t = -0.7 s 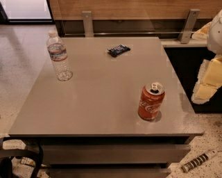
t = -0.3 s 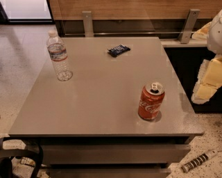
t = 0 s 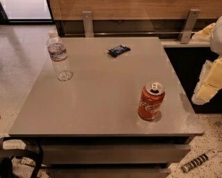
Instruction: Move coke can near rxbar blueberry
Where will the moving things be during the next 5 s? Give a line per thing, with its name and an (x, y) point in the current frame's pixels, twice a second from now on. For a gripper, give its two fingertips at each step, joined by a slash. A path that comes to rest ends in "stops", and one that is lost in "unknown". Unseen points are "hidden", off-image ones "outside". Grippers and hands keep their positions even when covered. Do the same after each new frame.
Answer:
red coke can: (151, 101) (151, 101) (151, 101) (151, 101) (151, 101) (151, 101) (151, 99) (150, 96) (149, 96) (150, 94) (153, 72)
robot gripper: (193, 38)/(195, 102) (199, 46)/(198, 109) (194, 55)/(190, 115) (182, 64)/(176, 121) (172, 70)/(165, 123) (163, 73)/(156, 119) (158, 78)/(150, 111) (155, 82)/(147, 103) (154, 82)/(146, 103) (155, 80)/(146, 101) (158, 59)/(150, 78)

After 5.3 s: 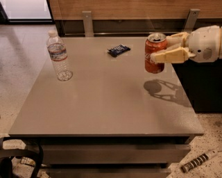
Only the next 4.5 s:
red coke can: (156, 53) (153, 42) (151, 32) (150, 26) (151, 30) (150, 35) (147, 41) (146, 42) (146, 41) (144, 42)
robot gripper: (160, 40)/(152, 57) (157, 31)/(149, 46) (154, 21)/(146, 34) (152, 17)/(145, 28) (153, 21)/(145, 31) (152, 27)/(145, 36) (149, 33)/(143, 41) (148, 35)/(142, 42) (147, 35)/(140, 42) (145, 36)/(138, 44)

